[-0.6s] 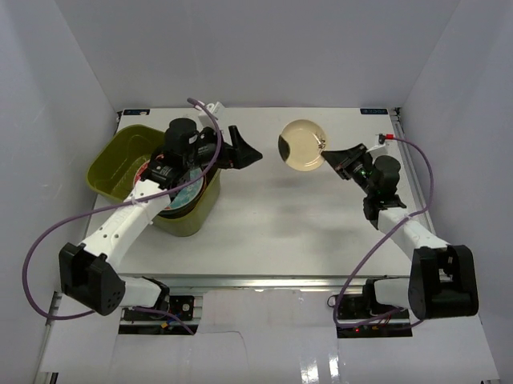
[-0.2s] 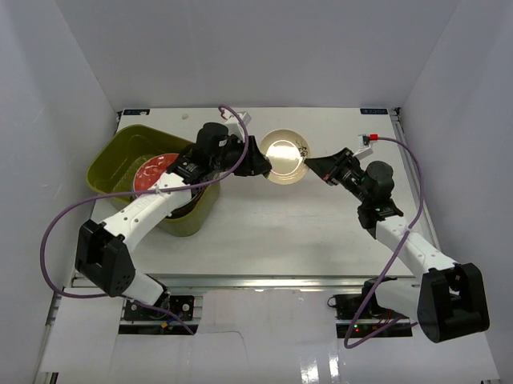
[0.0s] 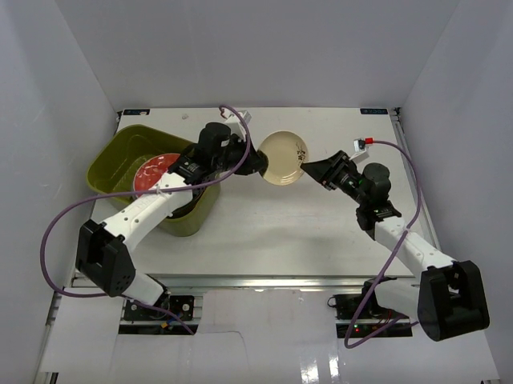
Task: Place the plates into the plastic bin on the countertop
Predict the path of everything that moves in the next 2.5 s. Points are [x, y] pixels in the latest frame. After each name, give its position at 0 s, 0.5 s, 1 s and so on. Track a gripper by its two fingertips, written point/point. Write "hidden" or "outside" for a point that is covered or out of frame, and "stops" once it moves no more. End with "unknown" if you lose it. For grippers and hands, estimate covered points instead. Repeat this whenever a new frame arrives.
small cream plate: [283, 158] [212, 165] [163, 171] [173, 174] [174, 178] [174, 178]
robot's left gripper: [264, 163]/[264, 163] [159, 153]/[159, 153] [151, 187]/[156, 182] [143, 167]/[164, 152] [206, 142]/[223, 148] [215, 150]/[228, 165]
robot's right gripper: [301, 164]/[306, 168] [302, 164]/[313, 169] [302, 169]/[316, 174] [303, 170]/[316, 175] [322, 148]/[342, 147] [343, 145]/[366, 140]

